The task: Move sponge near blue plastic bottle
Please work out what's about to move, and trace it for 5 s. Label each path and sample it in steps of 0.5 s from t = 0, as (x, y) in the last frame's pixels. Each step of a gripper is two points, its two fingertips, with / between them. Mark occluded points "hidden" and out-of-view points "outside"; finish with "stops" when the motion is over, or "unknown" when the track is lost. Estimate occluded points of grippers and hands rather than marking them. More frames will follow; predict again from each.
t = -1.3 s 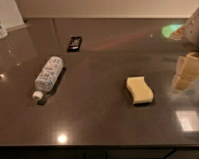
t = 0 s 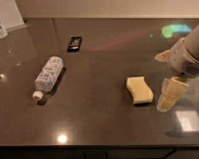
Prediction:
yellow sponge: (140, 90) (140, 90) (140, 90) (140, 90) (140, 90) (133, 85) (126, 80) (117, 75) (102, 75) (88, 75) (80, 77)
robot gripper: (161, 110)/(156, 58) (154, 109)/(151, 61) (149, 111)/(147, 65) (146, 111)/(144, 69) (142, 109)/(141, 73) (135, 101)/(134, 72) (128, 92)/(128, 71) (118, 86)/(118, 69) (104, 85)/(103, 68) (90, 85)/(90, 69) (82, 87)/(82, 71)

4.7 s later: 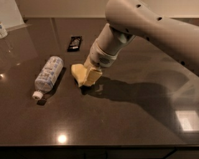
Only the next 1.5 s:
yellow sponge: (84, 75) (78, 78) (75, 80) (75, 81)
robot gripper: (86, 85)/(86, 69) (80, 88)/(80, 72) (79, 90)/(78, 72) (79, 91)/(77, 72)

